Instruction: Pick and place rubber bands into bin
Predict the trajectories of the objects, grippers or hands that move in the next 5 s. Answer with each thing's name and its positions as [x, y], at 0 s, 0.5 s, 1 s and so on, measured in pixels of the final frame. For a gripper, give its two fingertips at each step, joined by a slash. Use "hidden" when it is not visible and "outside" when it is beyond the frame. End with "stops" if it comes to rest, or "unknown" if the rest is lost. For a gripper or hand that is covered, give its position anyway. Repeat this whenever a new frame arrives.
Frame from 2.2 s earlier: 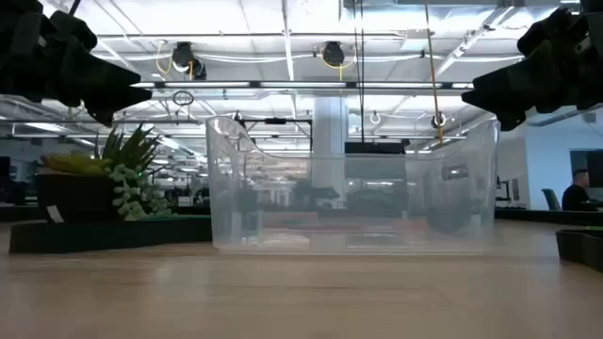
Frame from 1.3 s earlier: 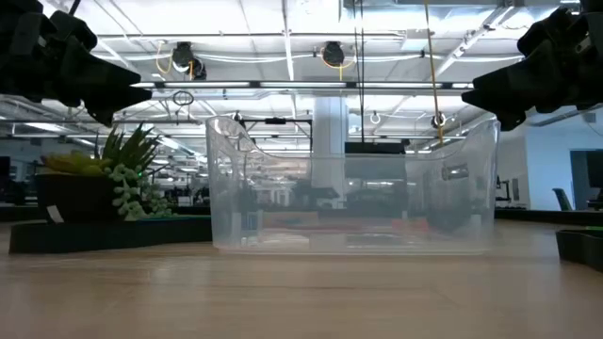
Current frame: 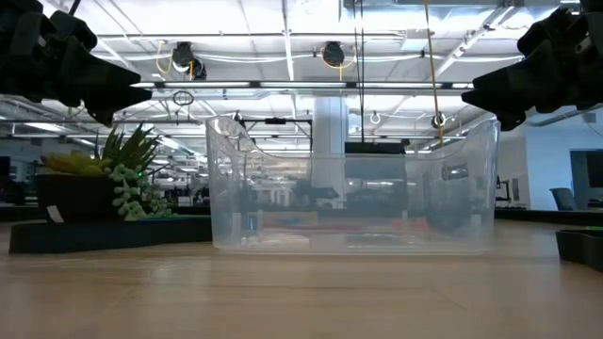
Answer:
black rubber band: [592, 250] [592, 250] [592, 250] [592, 250] [592, 250] [592, 250] [592, 250] [592, 250] [588, 227] [582, 191] hidden
robot's right gripper: [473, 97]/[464, 107] [473, 97]/[464, 107] [474, 100]/[464, 110] [473, 100]/[464, 111] [469, 88]/[458, 94] [483, 93]/[458, 100] [564, 181]/[520, 184] [581, 248]/[539, 240] [565, 247]/[564, 247] [515, 72]/[515, 72] outside

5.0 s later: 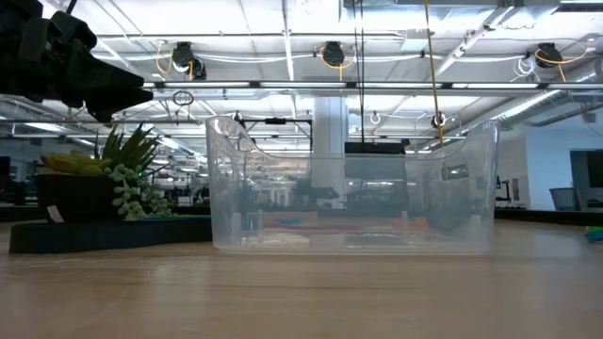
black rubber band: hidden [349, 29] [302, 115] [328, 189] [325, 199] [304, 213] [300, 216] stops
robot's left gripper: [154, 99]/[145, 86] [154, 99]/[145, 86] [154, 100]/[145, 85] [154, 100]/[145, 85] [154, 100]/[145, 86] [154, 99]/[145, 85] [154, 79]/[142, 58] [173, 43]/[162, 23] [181, 77]/[169, 63] [182, 137]/[163, 128] [181, 171]/[156, 168]
robot's right gripper: outside outside [294, 83]/[294, 83] [310, 165]/[310, 165] [313, 164]/[313, 165] [317, 66]/[315, 81] outside outside [462, 6]/[446, 24] [468, 24]/[452, 40] [468, 24]/[452, 40]

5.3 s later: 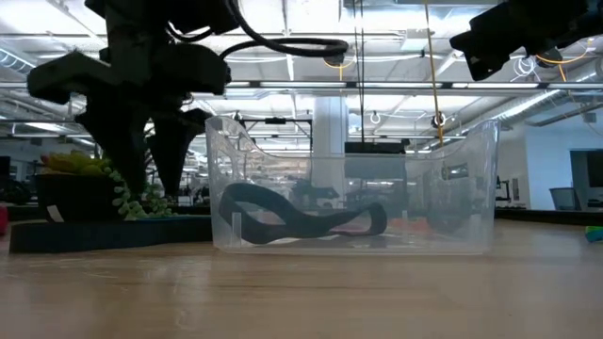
blue rubber band: [158, 225] [158, 225] [161, 224] [186, 201] [216, 172] [247, 142] [301, 93] [295, 48] [315, 128] [338, 167] [358, 187]
robot's left gripper: [172, 195]/[140, 194] [170, 232]/[135, 237] [163, 237]/[144, 239] [155, 229]/[154, 230] [182, 149]/[181, 149] [252, 106]/[252, 105] outside outside [321, 49]/[321, 46] [329, 113]/[328, 105] [334, 119]/[334, 109]

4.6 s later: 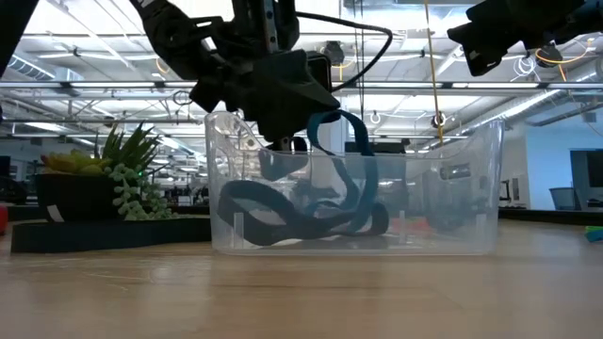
blue rubber band: [343, 174] [367, 198] [396, 230] stops
robot's left gripper: [331, 116]/[331, 107] [335, 121]/[335, 111] [344, 74]/[343, 64] outside [200, 159]/[197, 156] [184, 155]/[181, 152] [186, 154]/[184, 151] [194, 156]/[191, 154] [195, 159]/[185, 148] [201, 178]/[193, 167] [189, 233]/[180, 233]
robot's right gripper: [466, 15]/[449, 32] [466, 17]/[450, 34] [466, 17]/[450, 34] [466, 17]/[450, 34] [466, 17]/[450, 34] [465, 18]/[449, 34] [460, 22]/[445, 37] [460, 22]/[445, 37] [461, 26]/[446, 40] [462, 30]/[447, 44] [463, 34]/[448, 48]

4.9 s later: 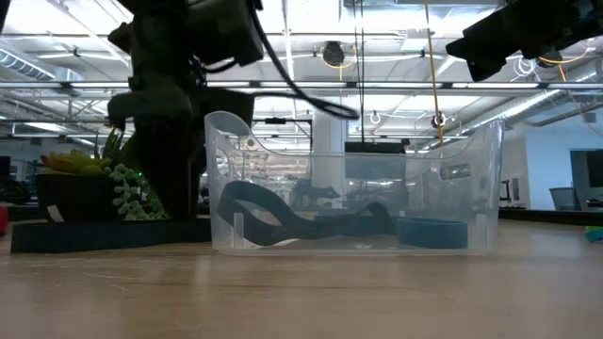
blue rubber band: [396, 230] [396, 230] [396, 230] [396, 230] [396, 230] [396, 230] [396, 230] [394, 230] [388, 230] stops
black rubber band: [113, 234] [116, 234] [113, 203] [232, 105] [260, 41] [288, 88] [294, 146] [295, 168] [317, 190] [328, 198] [328, 199]
robot's left gripper: [191, 227]/[183, 225] [188, 235]/[184, 235] [195, 167]/[195, 166] [249, 51]/[249, 50] outside [302, 12]/[302, 10] [311, 117]/[311, 116] [311, 143]/[311, 140] [314, 153]/[316, 138] [327, 93]/[322, 54] [224, 147]/[221, 130]

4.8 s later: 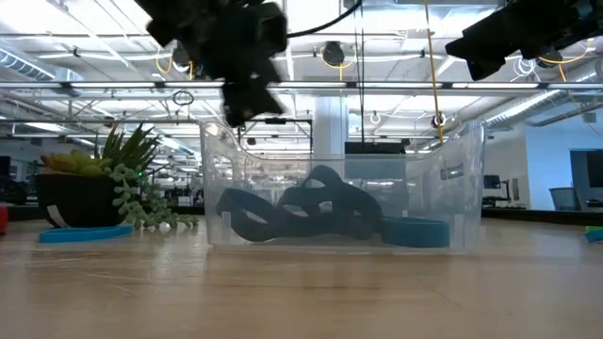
thin blue rubber band: [86, 234] [86, 234] [86, 234] [86, 234] [86, 234] [91, 233] [91, 233] [92, 227] [135, 160] [205, 54] [253, 70]
robot's left gripper: [278, 113]/[275, 85] [192, 155]/[181, 141] [166, 170]/[139, 161] [158, 207]/[131, 206] [148, 235]/[117, 238] [156, 227]/[131, 228] [146, 230]/[115, 232] [137, 230]/[136, 230] [167, 123]/[167, 122] [247, 10]/[247, 10] [280, 85]/[280, 85]

